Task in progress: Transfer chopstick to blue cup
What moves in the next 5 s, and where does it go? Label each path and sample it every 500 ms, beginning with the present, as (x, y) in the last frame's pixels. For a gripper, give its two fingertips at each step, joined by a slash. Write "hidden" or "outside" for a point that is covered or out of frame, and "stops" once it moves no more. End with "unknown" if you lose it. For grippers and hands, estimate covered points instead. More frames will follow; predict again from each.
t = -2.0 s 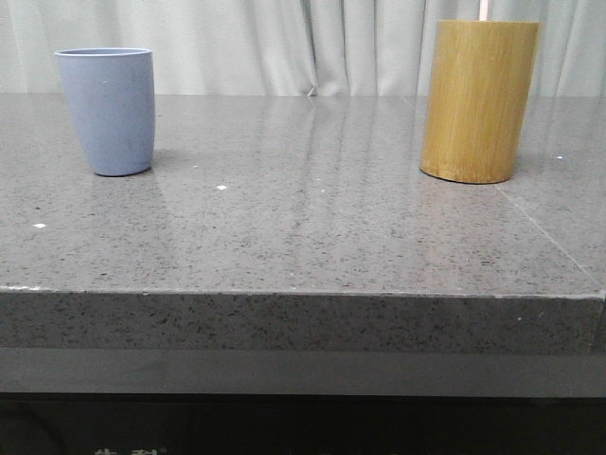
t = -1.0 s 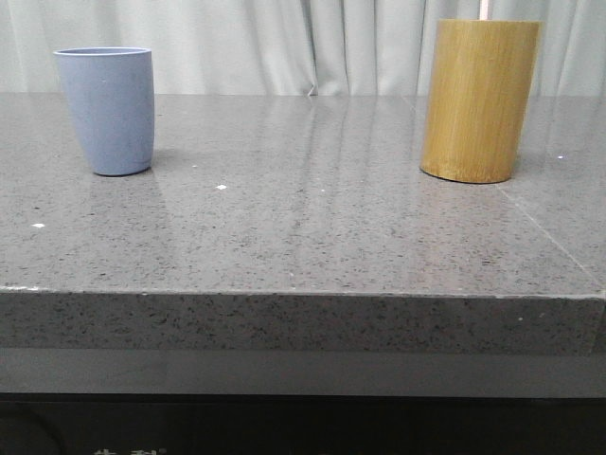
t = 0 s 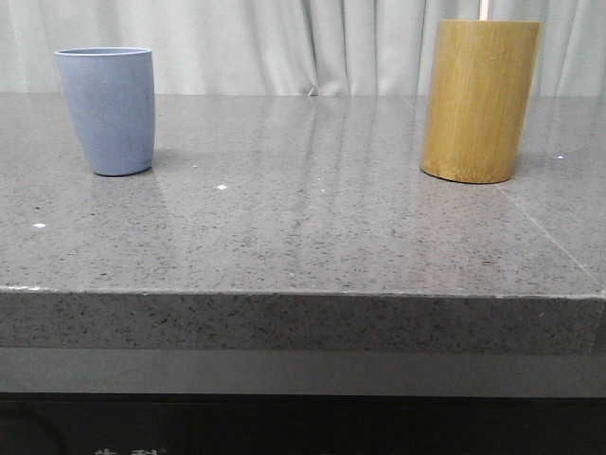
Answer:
blue cup: (108, 111) (108, 111) (108, 111) (108, 111) (108, 111) (108, 111) (106, 109) (151, 97) (277, 76) (292, 106) (295, 108)
black gripper: outside outside outside outside outside (44, 71)/(102, 69) (52, 71)/(81, 69) (101, 57)/(121, 56) (231, 40)/(251, 37) (248, 69)/(268, 68) (246, 77)/(289, 70)

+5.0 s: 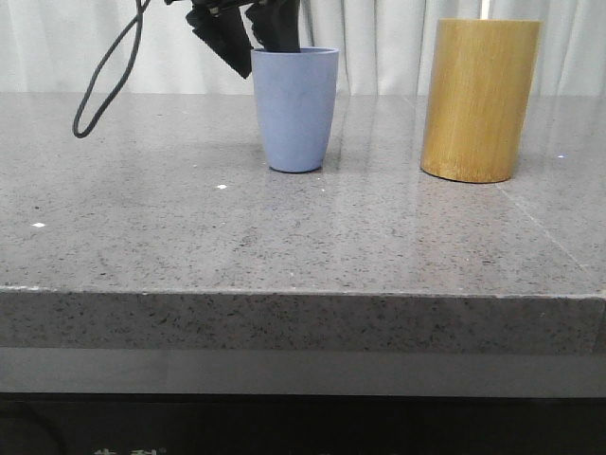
pink chopstick: (481, 45) (481, 45) (481, 45) (481, 45) (481, 45) (481, 45) (482, 45) (484, 44) (490, 10) hidden hidden

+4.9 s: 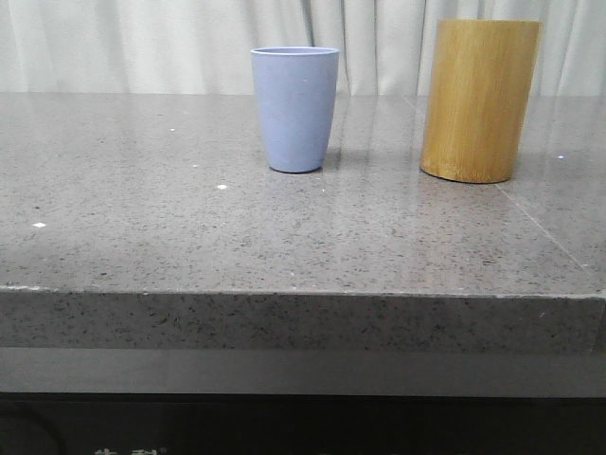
pink chopstick: hidden (300, 27) (288, 40) (262, 46) (257, 47) stops

